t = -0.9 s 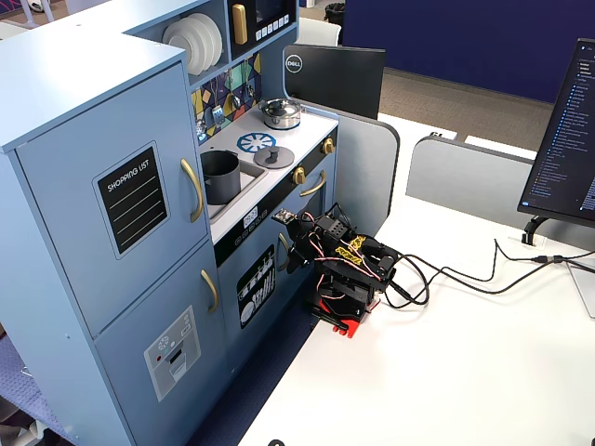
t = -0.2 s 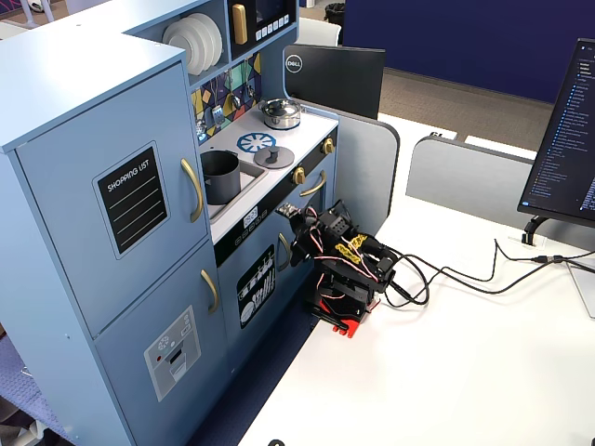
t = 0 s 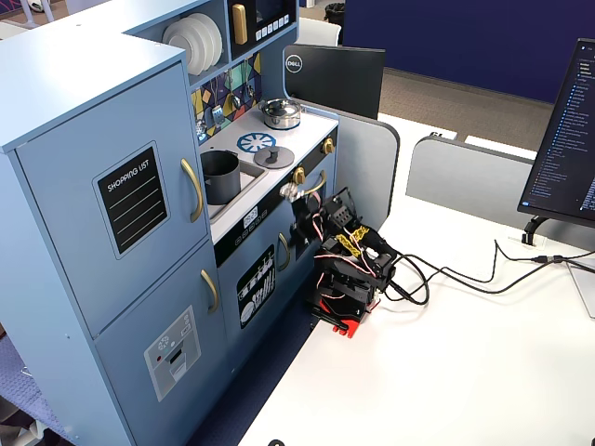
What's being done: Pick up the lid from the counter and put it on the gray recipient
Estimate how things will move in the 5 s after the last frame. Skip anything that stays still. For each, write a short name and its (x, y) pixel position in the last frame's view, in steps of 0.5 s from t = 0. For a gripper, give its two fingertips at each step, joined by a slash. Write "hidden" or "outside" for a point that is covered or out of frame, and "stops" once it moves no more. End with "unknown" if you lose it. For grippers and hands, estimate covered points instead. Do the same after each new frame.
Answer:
gray lid with knob: (274, 157) (274, 157) (274, 157) (274, 157) (273, 156) (266, 150) (241, 136) (226, 146) (215, 161) stops
black robot gripper: (296, 259)/(299, 256) (284, 164)/(295, 163) (271, 159)/(288, 154) (264, 157)/(282, 150) (263, 155)/(273, 150) (258, 146)/(264, 141) (233, 134)/(238, 129) (215, 144)/(219, 138) (200, 157)/(205, 151) stops

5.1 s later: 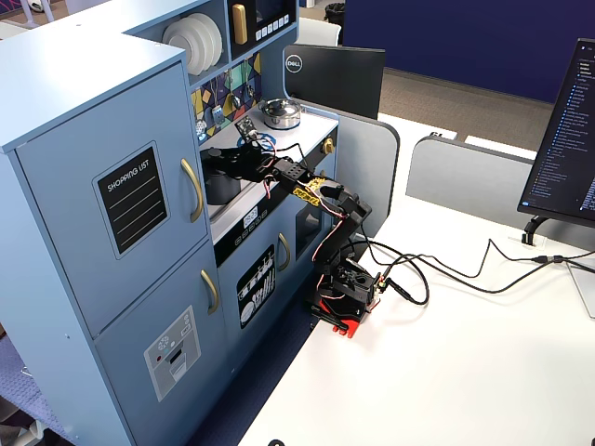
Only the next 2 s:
black robot gripper: (202, 162)/(209, 150) (249, 190)/(258, 180) (281, 256)/(284, 252) (287, 271)/(290, 268) (288, 274)/(291, 271)

